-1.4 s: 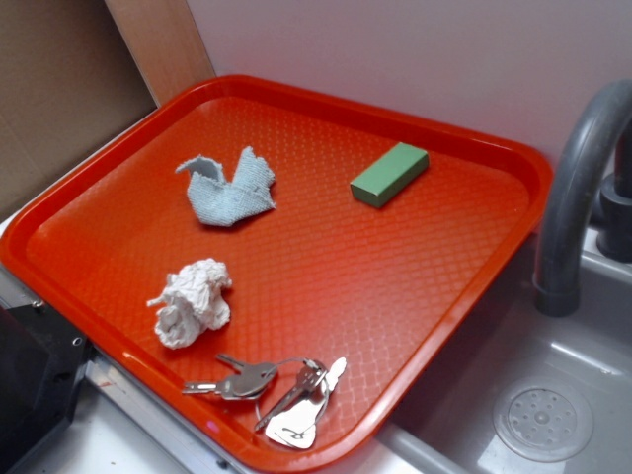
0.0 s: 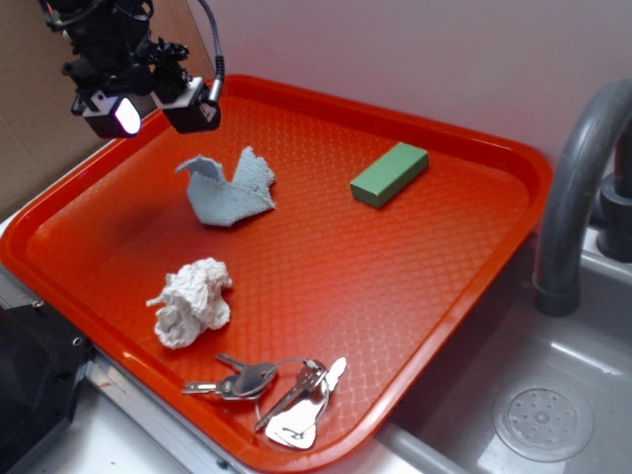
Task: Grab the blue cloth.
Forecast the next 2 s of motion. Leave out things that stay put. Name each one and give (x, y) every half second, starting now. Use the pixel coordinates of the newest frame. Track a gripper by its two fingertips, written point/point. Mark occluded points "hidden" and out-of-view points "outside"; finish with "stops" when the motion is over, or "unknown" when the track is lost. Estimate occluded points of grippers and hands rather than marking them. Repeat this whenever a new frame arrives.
blue cloth: (229, 190) (229, 190) (231, 193) (244, 183) (177, 123)
robot's right gripper: (144, 124)/(205, 118) (144, 124)/(205, 118) (203, 176)/(250, 179) (241, 186)/(266, 189) (166, 118)/(182, 117)

